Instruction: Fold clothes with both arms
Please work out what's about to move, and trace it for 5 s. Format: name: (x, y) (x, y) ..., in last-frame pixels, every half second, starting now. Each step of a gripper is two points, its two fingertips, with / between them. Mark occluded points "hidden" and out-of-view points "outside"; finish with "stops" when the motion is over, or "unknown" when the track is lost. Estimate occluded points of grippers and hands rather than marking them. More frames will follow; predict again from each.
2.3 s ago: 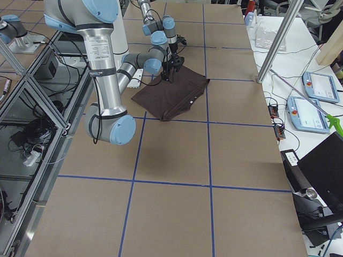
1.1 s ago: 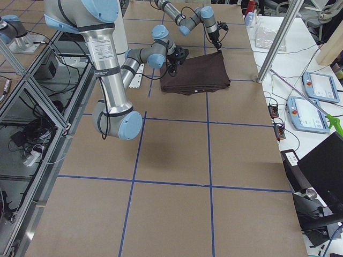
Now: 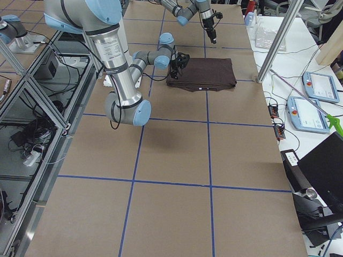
robot's right gripper: (181, 69)/(177, 79) (176, 75)/(174, 84) (174, 79)/(173, 87) (174, 80)/(173, 88) (173, 83)/(173, 91) (172, 88)/(172, 96) (176, 78)/(173, 86) (178, 77)/(174, 82) (176, 78)/(172, 83) (174, 78)/(168, 84) (173, 80)/(169, 84)

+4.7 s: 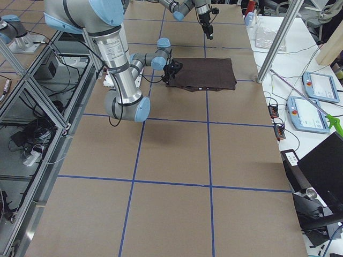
robot's left gripper: (209, 39)/(211, 40) (209, 39)/(211, 40) (209, 39)/(211, 40) (208, 39)/(211, 40) (208, 39)/(211, 40) (208, 39)/(211, 40) (209, 39)/(211, 40) (208, 39)/(211, 39) (206, 39)/(209, 40) (183, 51)/(186, 51) (168, 57)/(171, 59)

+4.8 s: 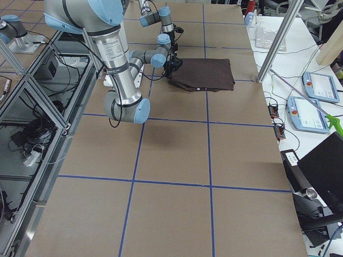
robot's left gripper: (172, 55)/(175, 56) (165, 59)/(168, 61) (166, 60)/(167, 61) (165, 57)/(165, 57) (160, 51)/(160, 51) (174, 48)/(174, 48) (193, 50)/(194, 50) (218, 47)/(220, 49) (213, 40)/(216, 42) (207, 42)/(210, 44) (204, 46)/(205, 47)
robot's right gripper: (170, 78)/(170, 78) (170, 78)/(170, 78) (170, 78)/(170, 78) (166, 77)/(166, 77) (161, 70)/(161, 70) (181, 67)/(181, 68) (200, 72)/(200, 72) (227, 73)/(222, 77) (230, 71)/(221, 79) (222, 73)/(213, 82) (210, 76)/(206, 81)

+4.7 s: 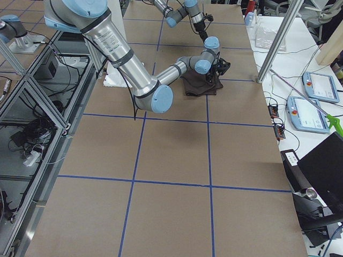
robot's left gripper: (205, 43)/(208, 46) (203, 47)/(204, 47) (203, 48)/(203, 48) (202, 48)/(202, 48) (202, 47)/(202, 47) (203, 46)/(203, 46) (202, 40)/(202, 40) (204, 19)/(204, 19) outside outside outside
robot's right gripper: (219, 74)/(211, 82) (204, 75)/(202, 79) (195, 74)/(195, 74) (202, 73)/(202, 73) (214, 73)/(214, 73) (233, 83)/(233, 83) (236, 103)/(236, 103) (230, 130)/(230, 130) (220, 154)/(220, 154) (208, 155)/(209, 167) (202, 150)/(204, 167)

